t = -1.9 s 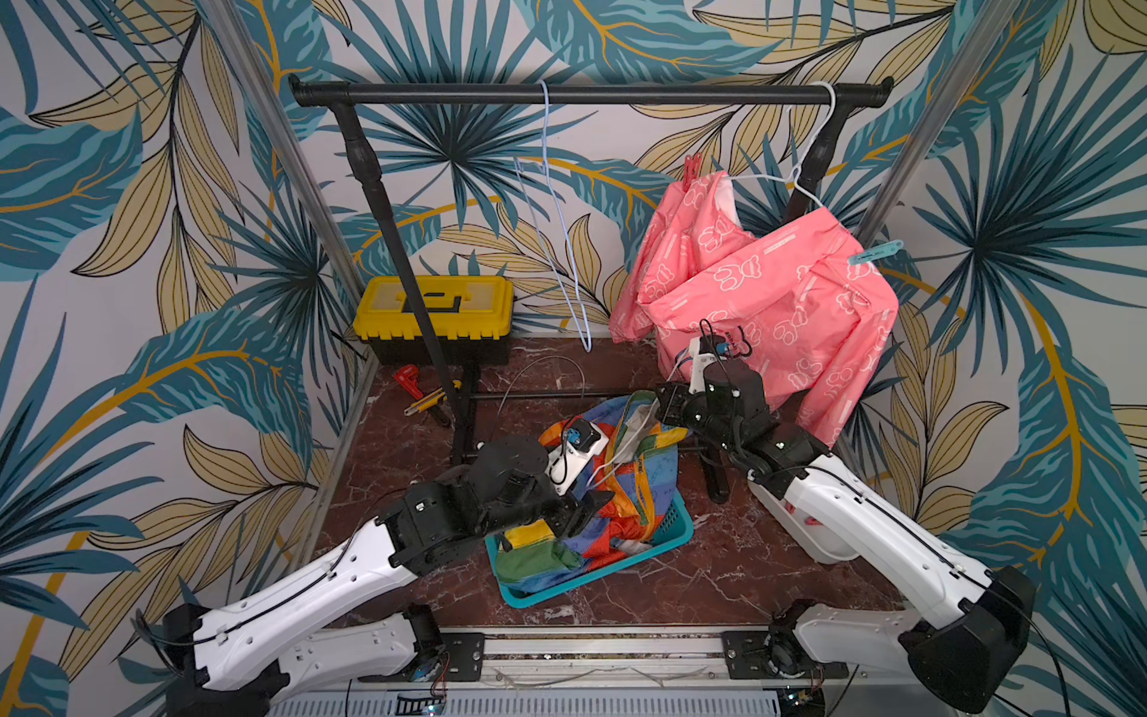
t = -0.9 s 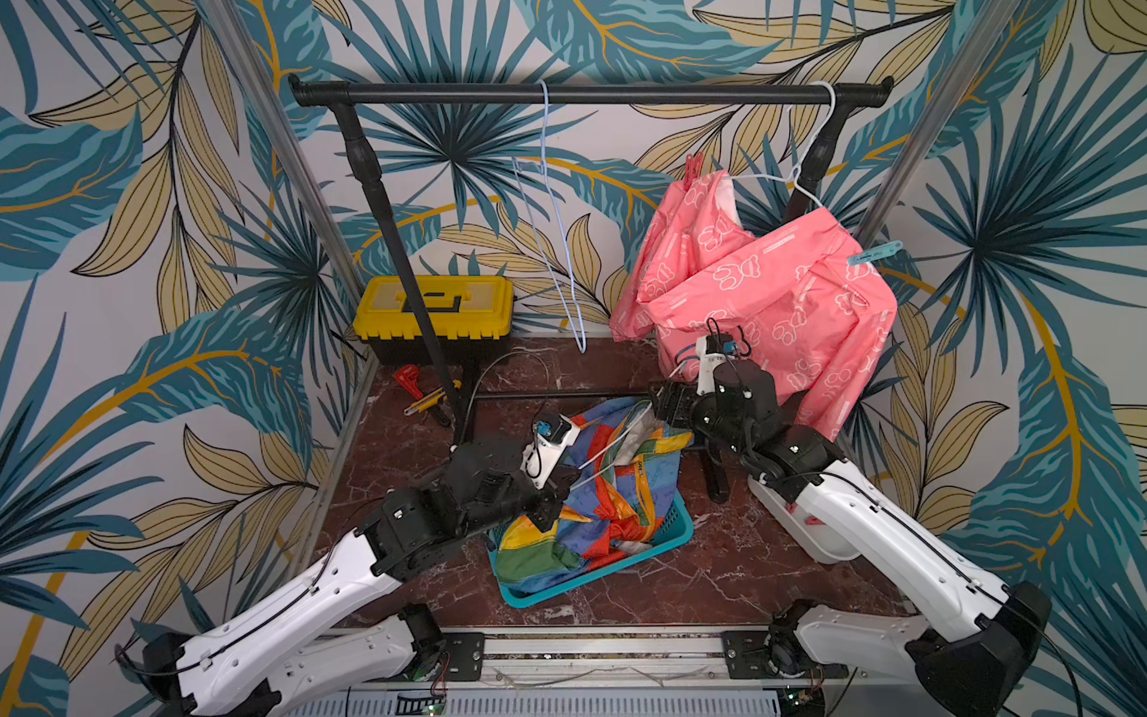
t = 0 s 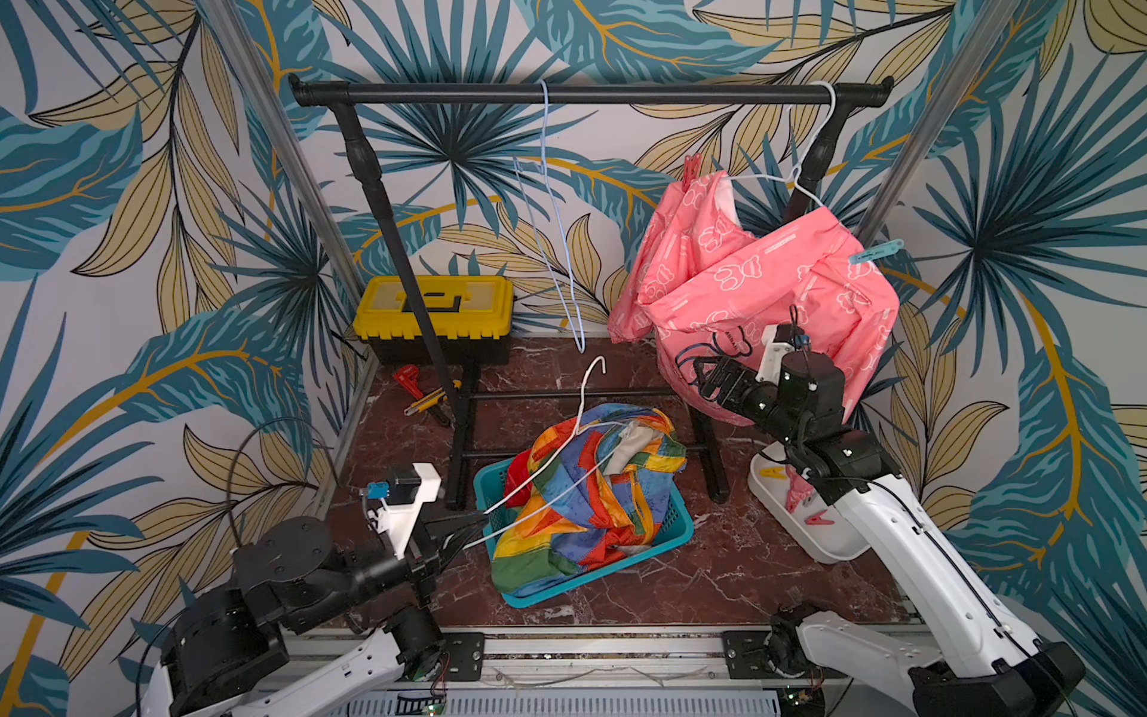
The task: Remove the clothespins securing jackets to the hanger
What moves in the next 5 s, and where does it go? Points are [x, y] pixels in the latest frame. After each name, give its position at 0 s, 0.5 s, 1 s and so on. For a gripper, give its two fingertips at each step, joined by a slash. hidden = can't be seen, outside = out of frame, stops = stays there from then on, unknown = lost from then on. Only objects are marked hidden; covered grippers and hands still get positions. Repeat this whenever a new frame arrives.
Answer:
white wire hanger: [557, 471] [436, 396] [455, 269] [478, 142] [467, 155] [475, 208] [492, 219] stops
light blue wire hanger: [550, 222] [545, 222] [529, 215] [513, 207] [530, 215] [539, 216] [558, 222] stops
robot's left gripper: [490, 516]/[491, 517] [341, 502]/[342, 504] [393, 373]/[396, 374] [460, 284]/[463, 285] [456, 270]/[458, 271] [426, 311]/[485, 318] [395, 370]/[464, 386] [479, 458]/[529, 475] [514, 487]/[558, 497] [535, 493]/[579, 501] [530, 485]/[574, 492]
robot's right gripper: [697, 360]/[733, 378] [683, 372]/[718, 390] [654, 392]/[693, 400] [653, 402]/[693, 407] [653, 405]/[694, 410] [660, 405]/[702, 413] [646, 415]/[682, 428] [613, 442]/[615, 443] [590, 511]/[591, 511] [579, 502]/[594, 508] [599, 477]/[631, 485]

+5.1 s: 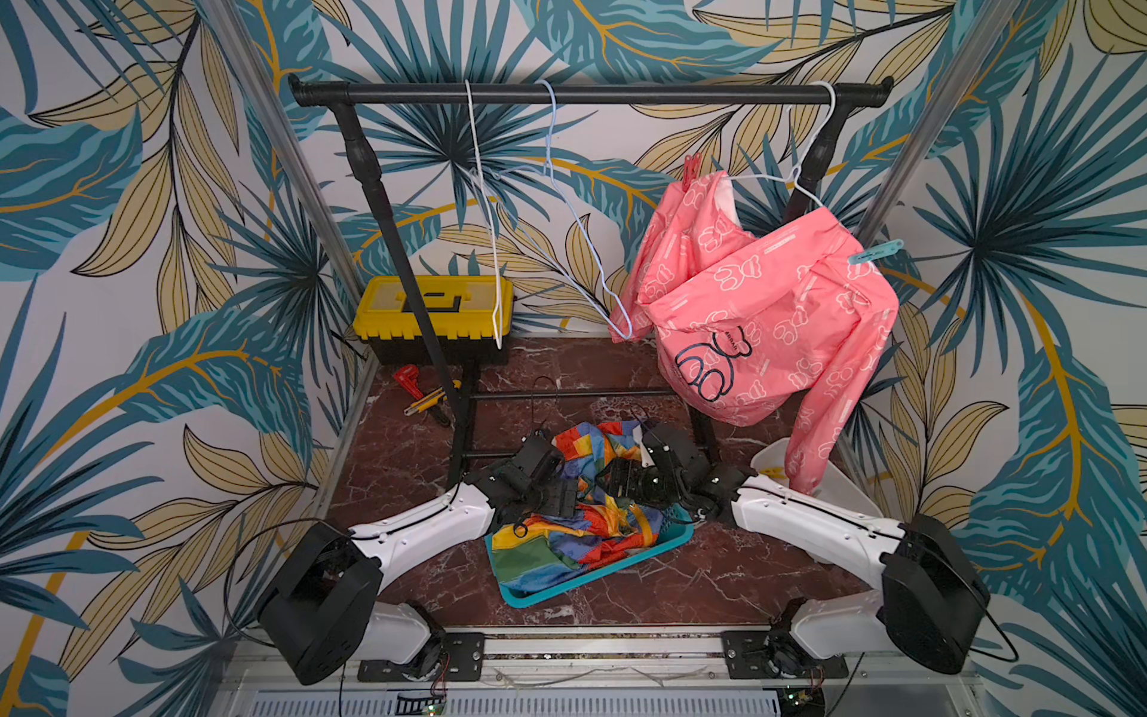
pink jacket: [760, 310] [760, 310] [760, 310] [760, 310] [760, 310] [732, 300] [752, 315] [737, 310] [738, 316] [730, 314] [731, 303]
white wire hanger: [790, 190] [790, 190] [790, 190] [790, 190] [790, 190] [776, 188] [784, 188] [780, 188] [781, 188] [773, 185] [776, 165]
teal clothespin: [876, 253] [876, 253] [876, 253] [876, 253] [876, 253] [844, 264] [858, 262] [851, 265] [837, 268] [829, 261] [844, 246]
red clothespin: [692, 170] [692, 170] [692, 170] [692, 170] [692, 170] [700, 151] [712, 158] [710, 156] [728, 154] [718, 153] [712, 139]
robot's left gripper: [529, 487]/[573, 494] [524, 437]/[569, 449] [527, 464]/[569, 476] [531, 467]/[573, 480] [532, 470]/[573, 482] [533, 472]/[574, 483] stops
robot's right gripper: [597, 479]/[628, 488] [706, 400]/[755, 412] [863, 357]/[928, 391] [872, 286]/[947, 318] [827, 300]/[886, 324] [787, 318]/[824, 327] [832, 310]/[886, 333] [798, 294]/[829, 302] [792, 291]/[807, 293] [787, 284]/[789, 284] [800, 278]/[802, 278]

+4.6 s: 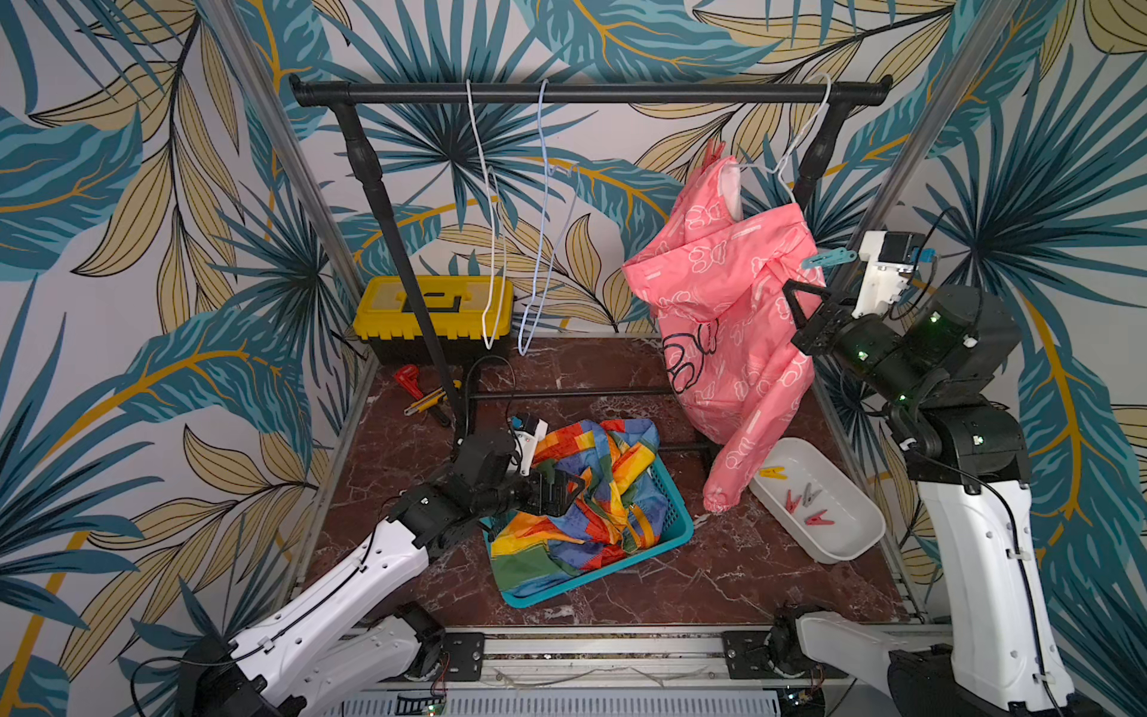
light blue wire hanger: [545, 222] [543, 222] [541, 221] [539, 220] [539, 220] [537, 220] [526, 218] [520, 217] [525, 217] [532, 217] [537, 217]
pink jacket: [728, 314] [732, 300] [736, 287] [732, 294] [707, 350] [670, 412] [650, 444] [636, 464] [636, 466] [639, 454] [624, 428]
white wire hanger: [771, 185] [777, 161] [784, 137] [776, 138] [728, 198] [666, 275] [630, 321] [604, 353] [605, 353] [603, 329] [602, 306]
teal clothespin: [828, 260] [848, 243] [867, 226] [878, 228] [850, 275] [789, 333] [753, 366] [726, 382] [726, 382] [727, 365] [731, 355]
red clothespin: [715, 152] [712, 135] [708, 119] [683, 120] [616, 180] [556, 270] [530, 305] hidden hidden hidden hidden
robot's left gripper: [542, 475]/[582, 484] [541, 474]/[581, 482] [540, 477]/[581, 484] [537, 468]/[578, 479] [545, 423]/[581, 459] [537, 386]/[581, 420] [567, 317]/[611, 350] [602, 295]/[624, 308] [617, 304]/[619, 306] [609, 272]/[611, 273] [613, 229]/[616, 231]
robot's right gripper: [787, 284]/[789, 284] [800, 278]/[802, 278] [813, 240]/[815, 240] [842, 259]/[843, 259] [802, 303]/[803, 302] [749, 372]/[750, 371] [723, 397]/[724, 396] [704, 412]/[705, 411] [704, 411]/[704, 409] [744, 434]/[777, 409] [694, 460]/[710, 454]

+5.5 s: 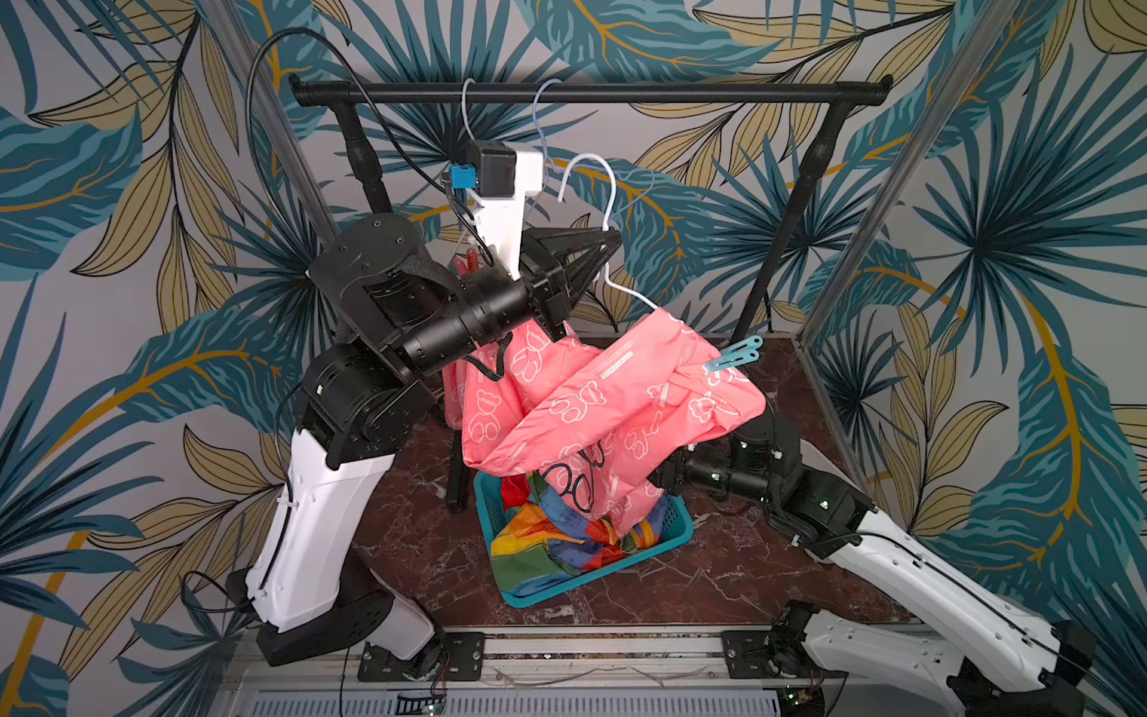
pink jacket: [600, 398] [613, 436] [638, 447] [660, 445] [645, 455] [593, 479] [576, 501] [580, 503] [580, 509] [580, 520] [585, 522]
white wire hanger: [602, 289] [664, 322] [708, 332] [726, 334] [687, 350] [585, 385] [561, 423] [563, 429] [572, 448] [586, 485] [596, 497]
teal clothespin: [735, 353] [780, 376] [815, 388] [830, 397] [791, 399] [688, 396] [648, 422] [644, 431] [655, 450] [673, 482] [683, 488]
robot's left gripper: [618, 236]/[620, 238] [687, 290]/[690, 293] [728, 282]/[731, 284] [774, 274]/[776, 276] [696, 311]/[698, 312] [571, 354]/[573, 354] [558, 399]/[560, 399] [559, 394]/[562, 394] [585, 427]/[587, 428] [605, 465]/[608, 466] [636, 492]/[638, 494]
robot's right gripper: [620, 447]/[629, 442] [654, 453]/[664, 451] [675, 462]/[688, 460] [707, 461]/[721, 461] [670, 468]/[684, 466] [618, 469]/[631, 467] [636, 470]/[661, 473] [684, 461]/[702, 466] [652, 433]/[670, 442] [678, 458]/[698, 471] [693, 478]/[710, 495]

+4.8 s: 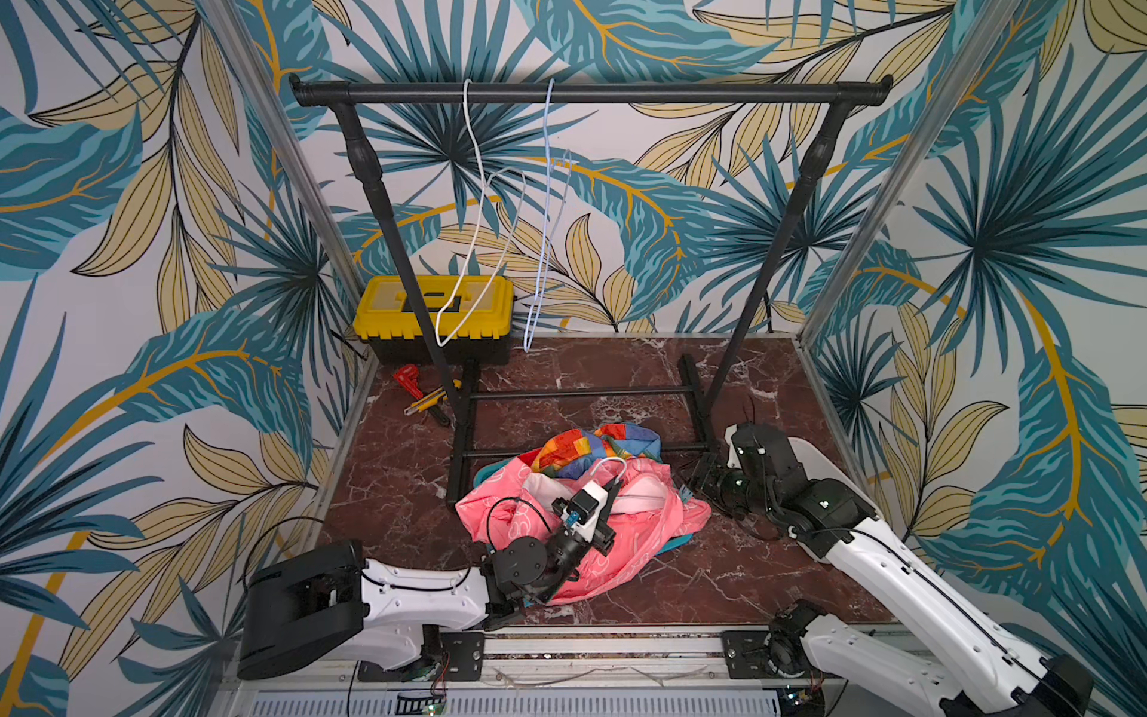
white wire hanger: [597, 504] [596, 489] [582, 470] [572, 467] [588, 485] [598, 497] [603, 505] [606, 511] stops
teal clothespin: [685, 493] [681, 480] [669, 466] [640, 445] [658, 452] stops
robot's left gripper: [621, 484]/[623, 486] [630, 476]/[633, 478] [585, 435]/[587, 436] [582, 433]/[584, 434] [605, 464]/[607, 466] [637, 503]/[639, 505] [627, 495]/[629, 496] stops
robot's right gripper: [678, 471]/[697, 486] [685, 473]/[703, 489] [669, 490]/[671, 492] [619, 463]/[623, 465] [646, 452]/[662, 464] [708, 457]/[725, 472] [659, 441]/[674, 456] [653, 438]/[663, 450] [657, 441]/[667, 454] [657, 451]/[669, 467] [657, 455]/[665, 465]

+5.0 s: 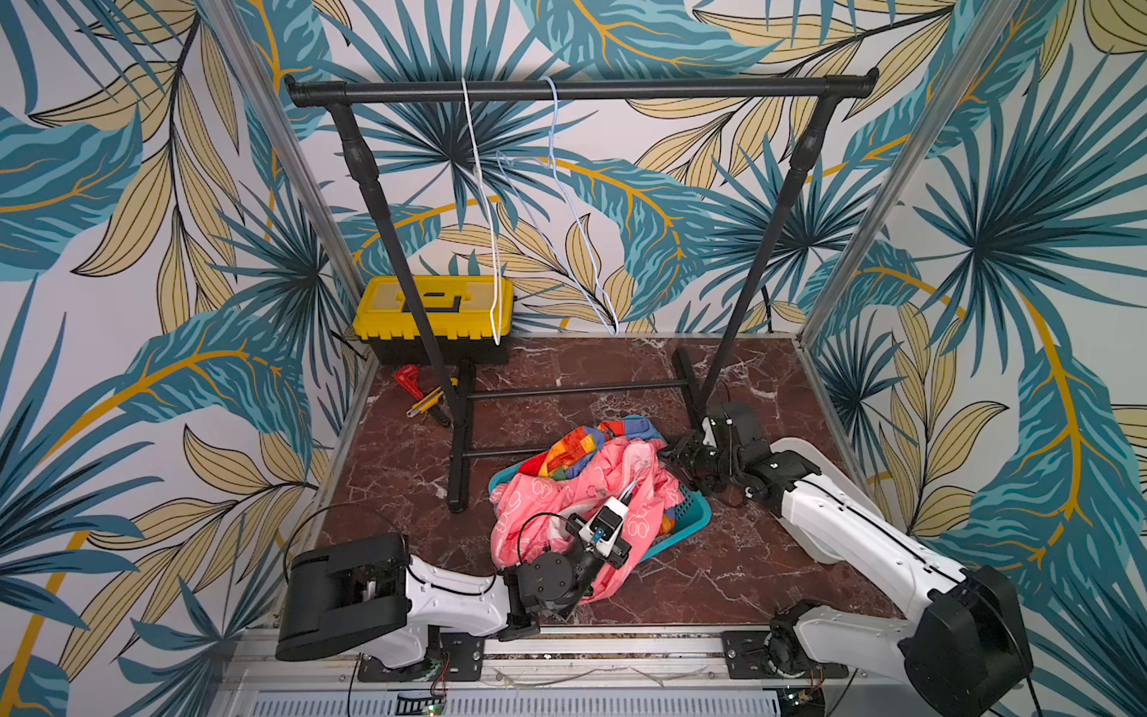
white wire hanger: [609, 513] [609, 513] [608, 512] [609, 511] [616, 513] [599, 479] stops
teal clothespin: [663, 454] [666, 454] [712, 451] hidden [815, 516] hidden hidden hidden hidden hidden hidden
robot's left gripper: [627, 493]/[629, 495] [627, 494]/[629, 496] [625, 493]/[627, 495] [627, 489]/[629, 491] [634, 484]/[636, 486] [614, 447]/[616, 449] [614, 447]/[616, 448] [587, 449]/[620, 468] [518, 446]/[563, 467] [526, 492]/[555, 507] [526, 516]/[556, 536]
robot's right gripper: [657, 454]/[666, 466] [659, 456]/[662, 460] [683, 447]/[685, 450] [804, 484]/[806, 488] [812, 478]/[827, 503] [675, 450]/[701, 456] [624, 473]/[657, 466] [645, 458]/[646, 458] [652, 461]/[653, 461] [660, 470]/[661, 470] [660, 470]/[661, 470]

